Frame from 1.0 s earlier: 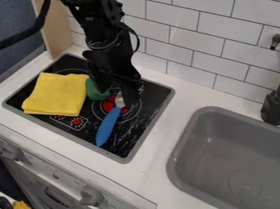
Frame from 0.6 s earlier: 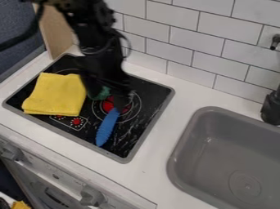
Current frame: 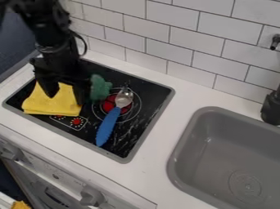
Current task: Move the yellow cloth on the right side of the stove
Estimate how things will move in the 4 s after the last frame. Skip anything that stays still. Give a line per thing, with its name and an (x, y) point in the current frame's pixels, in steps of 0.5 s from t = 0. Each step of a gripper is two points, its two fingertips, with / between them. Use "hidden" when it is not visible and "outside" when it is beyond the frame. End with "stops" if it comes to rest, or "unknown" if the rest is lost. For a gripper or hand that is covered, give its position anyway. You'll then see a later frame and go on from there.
yellow cloth: (57, 95) (57, 94) (57, 93) (57, 87) (62, 76) (71, 68) (89, 68) (114, 75) (136, 84)
green toy broccoli: (98, 88) (98, 88) (98, 88) (98, 88) (98, 88) (98, 88) (99, 89) (101, 91) (103, 93)
blue-handled spoon: (114, 116) (114, 116) (114, 116) (114, 116) (114, 116) (114, 116) (114, 116) (119, 119) (126, 123)
black robot gripper: (51, 97)/(80, 104) (50, 98)/(79, 106) (47, 98)/(75, 104) (47, 93)/(73, 98) (53, 81)/(77, 86) (65, 71)/(88, 76) (83, 71)/(105, 77) (107, 78)/(128, 86) (127, 85)/(148, 95)

